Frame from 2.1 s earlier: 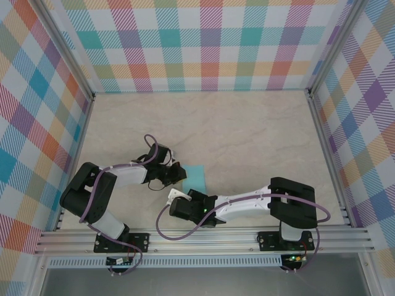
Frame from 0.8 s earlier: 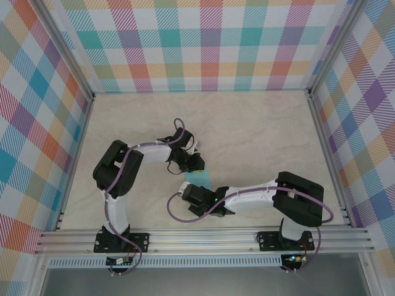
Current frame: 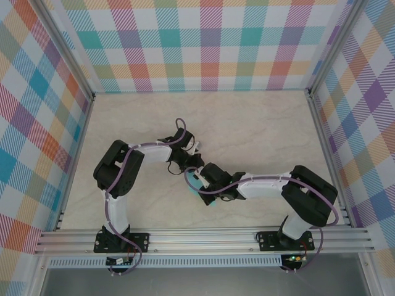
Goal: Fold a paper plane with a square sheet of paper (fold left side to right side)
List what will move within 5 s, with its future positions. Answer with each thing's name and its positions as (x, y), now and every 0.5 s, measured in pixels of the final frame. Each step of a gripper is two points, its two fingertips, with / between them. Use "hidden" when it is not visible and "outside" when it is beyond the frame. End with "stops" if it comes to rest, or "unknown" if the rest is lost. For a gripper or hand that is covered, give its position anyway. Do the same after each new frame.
robot's left gripper: (203, 171)/(204, 170) (203, 171)/(204, 171) (203, 171)/(204, 171) (201, 171)/(203, 170) (187, 165)/(188, 165) (193, 182)/(193, 182) (196, 186)/(196, 186) stops
robot's right gripper: (201, 193)/(201, 193) (204, 189)/(204, 189) (204, 191)/(204, 191) (204, 191)/(204, 191) (204, 191)/(204, 191) (204, 191)/(204, 191) (203, 191)/(203, 191) (203, 191)/(203, 191) (207, 184)/(213, 181) (201, 197)/(205, 195) (203, 199)/(207, 198)

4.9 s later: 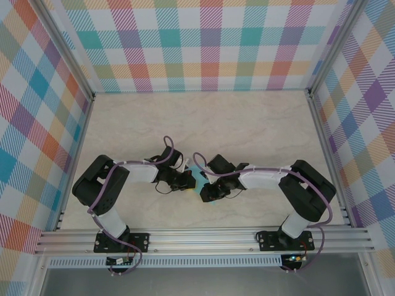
robot's left gripper: (196, 188)/(196, 188) (196, 188)/(196, 188) (196, 188)/(196, 188) (196, 188)/(196, 188) (196, 186)/(196, 186) (203, 194)/(203, 194) (205, 196)/(205, 196) (203, 195)/(203, 195) (190, 186)/(190, 186) (176, 174)/(177, 174) (176, 174)/(184, 170)
robot's right gripper: (203, 199)/(206, 198) (207, 201)/(209, 200) (220, 207)/(222, 207) (208, 200)/(209, 200) (210, 202)/(210, 202) (210, 202)/(210, 202) (210, 202)/(210, 202) (210, 202)/(210, 202) (209, 200)/(209, 200) (207, 199)/(210, 199) (210, 192)/(222, 187)

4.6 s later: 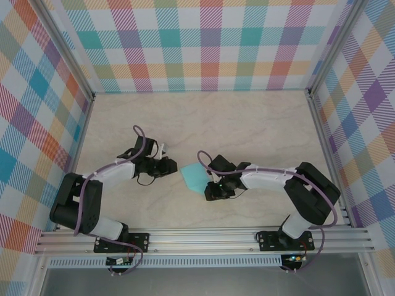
robot's left gripper: (175, 171)/(178, 170) (178, 175)/(186, 170) (186, 171)/(192, 167) (188, 167)/(193, 163) (187, 165)/(193, 161) (177, 163)/(187, 156) (172, 179)/(180, 173) (182, 181)/(185, 179) (191, 185)/(196, 182) (196, 184)/(201, 181) (197, 183)/(202, 180)
robot's right gripper: (208, 198)/(213, 197) (210, 194)/(221, 188) (197, 199)/(207, 189) (200, 196)/(208, 187) (203, 192)/(209, 187) (207, 192)/(209, 189) stops

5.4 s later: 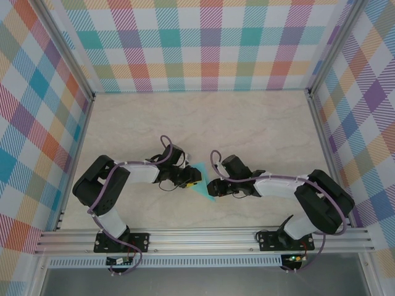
robot's right gripper: (208, 190)/(213, 189) (207, 192)/(212, 192) (207, 192)/(208, 192) (206, 194)/(207, 193) (205, 194)/(206, 194) (205, 194)/(206, 194) (205, 194)/(206, 194) (204, 194)/(206, 194) (203, 194)/(206, 193) (205, 187)/(209, 187) (204, 183)/(208, 184)

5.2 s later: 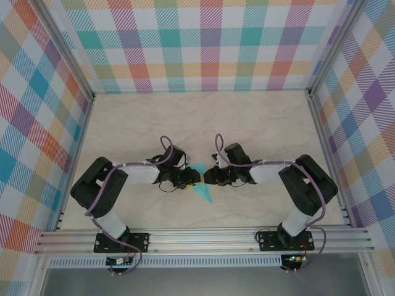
robot's left gripper: (195, 184)/(200, 182) (195, 184)/(200, 182) (195, 184)/(200, 182) (195, 184)/(200, 182) (195, 184)/(200, 182) (196, 179)/(199, 177) (202, 174)/(205, 173) (201, 177)/(203, 176) stops
robot's right gripper: (202, 181)/(206, 182) (202, 181)/(204, 182) (205, 182)/(205, 182) (206, 183)/(206, 184) (206, 183)/(207, 183) (206, 183)/(207, 183) (207, 183)/(207, 183) (206, 183)/(207, 183) (206, 176)/(210, 176) (201, 193)/(204, 193) (202, 197)/(205, 198)

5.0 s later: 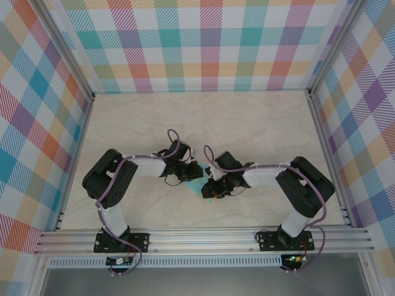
robot's left gripper: (201, 177)/(203, 176) (201, 177)/(202, 176) (201, 177)/(202, 177) (200, 178)/(202, 177) (200, 178)/(202, 177) (197, 177)/(199, 176) (186, 164)/(188, 163) (189, 162)/(191, 161) (198, 177)/(200, 176) (196, 176)/(197, 176) (196, 176)/(197, 176)
robot's right gripper: (202, 197)/(205, 198) (204, 198)/(207, 198) (207, 200)/(209, 200) (217, 211)/(220, 211) (206, 198)/(206, 198) (207, 198)/(207, 198) (207, 199)/(207, 199) (208, 199)/(208, 199) (208, 199)/(208, 199) (209, 199)/(209, 199) (208, 190)/(208, 190)

